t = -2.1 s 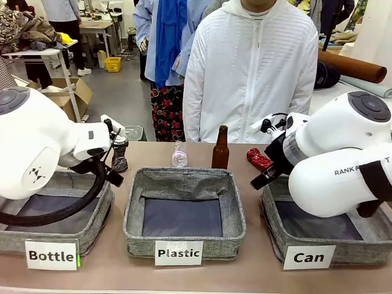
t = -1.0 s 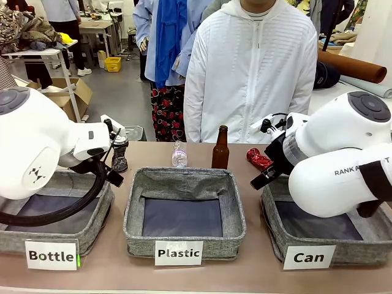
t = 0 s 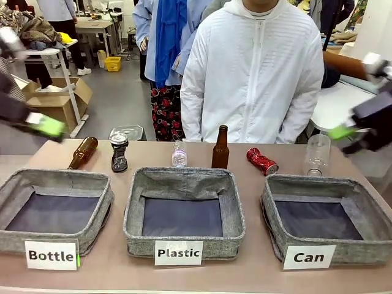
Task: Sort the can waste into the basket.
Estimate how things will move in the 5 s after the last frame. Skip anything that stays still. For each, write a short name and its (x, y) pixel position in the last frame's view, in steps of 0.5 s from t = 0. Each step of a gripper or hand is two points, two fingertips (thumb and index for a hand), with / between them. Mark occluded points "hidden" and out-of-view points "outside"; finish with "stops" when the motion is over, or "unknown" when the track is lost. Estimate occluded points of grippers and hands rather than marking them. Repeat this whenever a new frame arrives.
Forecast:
large clear plastic bottle: (317, 156) (317, 156) (318, 157) (303, 147) (231, 98) (188, 121) (161, 182) (153, 207) (156, 211) stops
hand on the left: outside outside outside (230, 98)/(229, 105) (222, 77)/(218, 99) (201, 108)/(176, 126) (180, 160)/(137, 170) (178, 149)/(147, 155) (190, 105)/(187, 110) (224, 117)/(222, 123) (204, 118)/(201, 124)
hand on the right: outside outside outside (293, 141)/(318, 150) (244, 99)/(252, 114) (239, 100)/(239, 111) (246, 106)/(246, 114) (245, 106)/(246, 114) (239, 102)/(239, 110) (238, 111)/(236, 118) (236, 113)/(235, 119)
robot's left gripper: (68, 131)/(71, 138) (3, 134)/(11, 156) (16, 130)/(21, 156) (11, 133)/(16, 158) (62, 135)/(56, 137) (95, 142)/(92, 129) (48, 119)/(51, 103) outside/(1, 113) (41, 143)/(48, 123) (88, 159)/(92, 140) (92, 163)/(94, 146)
robot's right gripper: (341, 154)/(330, 137) (389, 158)/(390, 124) (377, 155)/(379, 122) (381, 156)/(383, 122) stops

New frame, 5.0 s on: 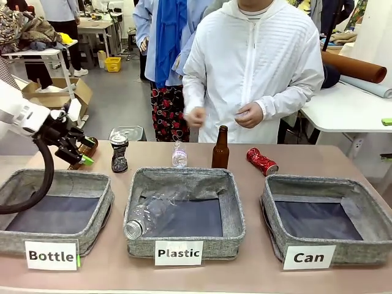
brown glass bottle: (83, 154) (83, 154) (82, 154) (69, 133) (69, 186) (64, 209) (58, 209) (62, 211) (65, 211) stops
brown glass bottle: (221, 149) (221, 149) (221, 149) (221, 149) (221, 149) (221, 149) (221, 149) (221, 149) (221, 149) (221, 142) (223, 116)
hand on the left: (204, 118)/(201, 124) (110, 121)/(103, 121) (94, 156)/(70, 154) (83, 140)/(55, 134) (86, 180)/(60, 179) (131, 147)/(119, 151) (208, 105)/(205, 111) (227, 121)/(223, 126) (233, 121)/(228, 126) (228, 117)/(222, 123) (221, 105)/(214, 115)
hand on the right: (236, 113)/(235, 119) (238, 113)/(236, 120) (238, 114)/(237, 121) (239, 113)/(238, 121) (244, 117)/(244, 124) (245, 114)/(245, 121) (243, 110)/(242, 117) (241, 116)/(240, 122) (234, 121)/(230, 131) (224, 120)/(216, 137) (224, 97)/(218, 107)
robot's left gripper: (92, 163)/(94, 146) (100, 157)/(100, 142) outside outside outside outside outside (53, 152)/(57, 133) (74, 162)/(77, 144) (100, 152)/(99, 135) (113, 160)/(114, 145)

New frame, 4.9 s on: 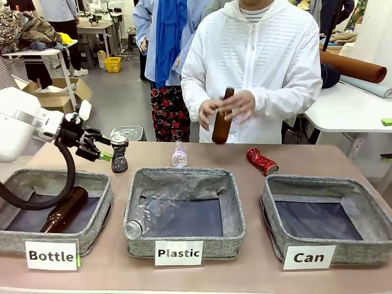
brown glass bottle: (64, 211) (75, 212) (71, 211) (67, 211) (67, 211) (72, 211) (75, 212) stops
brown glass bottle: (224, 117) (221, 110) (170, 111) (119, 113) (55, 169) (37, 204) (43, 213) stops
small plastic bottle with pink label: (179, 154) (179, 154) (179, 154) (179, 154) (179, 154) (179, 154) (179, 154) (183, 153) (188, 151) hidden (203, 173)
crushed black can: (119, 154) (119, 154) (72, 134) (25, 114) hidden hidden (15, 111) (116, 121) (193, 135) (227, 136) (318, 167)
hand on the left: (221, 105)/(211, 113) (222, 108)/(225, 121) (176, 113)/(171, 124) (130, 117)/(118, 127) (67, 174)/(43, 170) (63, 169)/(47, 165) (141, 132)/(136, 133) (188, 129)/(183, 133) (193, 147)/(184, 152) outside (207, 162)/(191, 171)
hand on the right: (224, 98)/(218, 108) (224, 91)/(216, 99) (231, 101)/(227, 109) (238, 111)/(237, 118) (245, 118)/(245, 123) (249, 116)/(249, 121) (249, 108)/(248, 114) (241, 110)/(241, 115) (239, 110)/(240, 115) (246, 109)/(247, 116) outside
robot's left gripper: (110, 158)/(111, 143) (124, 157)/(124, 150) (126, 151)/(126, 149) (58, 120)/(59, 119) outside outside (20, 110)/(20, 110) (146, 121)/(146, 121) (226, 137)/(226, 137) (221, 134)/(221, 134) (356, 160)/(356, 160)
robot's right gripper: (380, 157)/(382, 123) (380, 157)/(382, 123) (380, 157)/(382, 123) (380, 157)/(382, 123) (380, 157)/(382, 123) (380, 157)/(382, 123) (382, 155)/(384, 122) outside outside outside outside

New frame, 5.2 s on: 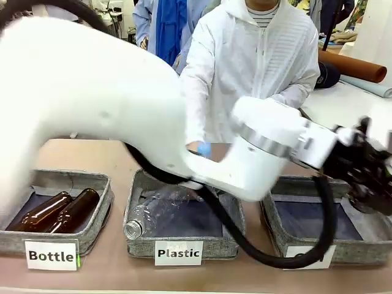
small plastic bottle with pink label: (203, 173) (209, 213) stops
crushed black can: (372, 188) (385, 202) (383, 195) (367, 205) (329, 218) (336, 221) (335, 221) stops
hand on the left: (207, 162)/(191, 171) (200, 184)/(189, 195) outside outside outside outside outside outside outside outside outside
robot's left gripper: outside outside outside outside outside/(391, 145) (339, 148)/(332, 128) (221, 125)/(214, 120) (141, 149)/(134, 153) (141, 149)/(134, 153) (141, 149)/(134, 153) (121, 154)/(114, 161)
robot's right gripper: outside outside outside outside outside outside (389, 186)/outside (340, 195)/(350, 161) (340, 195)/(350, 160) (340, 195)/(350, 160) (337, 194)/(341, 165)

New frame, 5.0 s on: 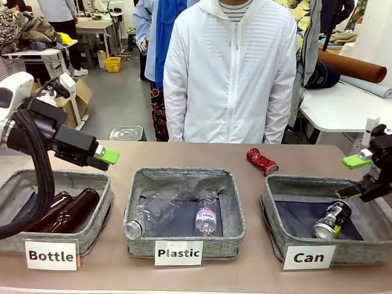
crushed red can: (262, 162) (262, 162) (262, 162) (262, 162) (262, 162) (262, 162) (262, 162) (263, 161) (266, 159) (280, 147) (309, 140)
robot's left gripper: (121, 154)/(114, 161) (136, 141)/(132, 153) (107, 141)/(106, 158) (110, 143)/(109, 160) stops
robot's right gripper: (337, 194)/(341, 165) (283, 146)/(261, 141) (283, 146)/(262, 142) (275, 139)/(253, 141) (275, 149)/(254, 151) (270, 151)/(253, 157) (268, 156)/(251, 162) (260, 165)/(256, 167) (260, 167)/(256, 169) (264, 155)/(264, 155) (313, 156)/(313, 156)

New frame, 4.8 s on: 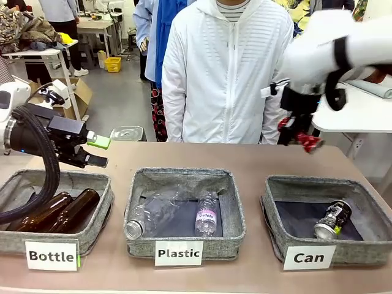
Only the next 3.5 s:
crushed black can: (333, 220) (333, 220) (333, 220) (333, 220) (326, 216) (319, 212) stops
crushed red can: (300, 135) (321, 147) (343, 159) (364, 171) (357, 194) (349, 217) (348, 221) (347, 221)
robot's right gripper: (287, 148)/(287, 148) (348, 186)/(348, 186) (356, 188)/(370, 196) (350, 183)/(372, 196) (342, 180)/(366, 195) (318, 163)/(326, 158) (298, 150)/(298, 122) (290, 147)/(291, 117)

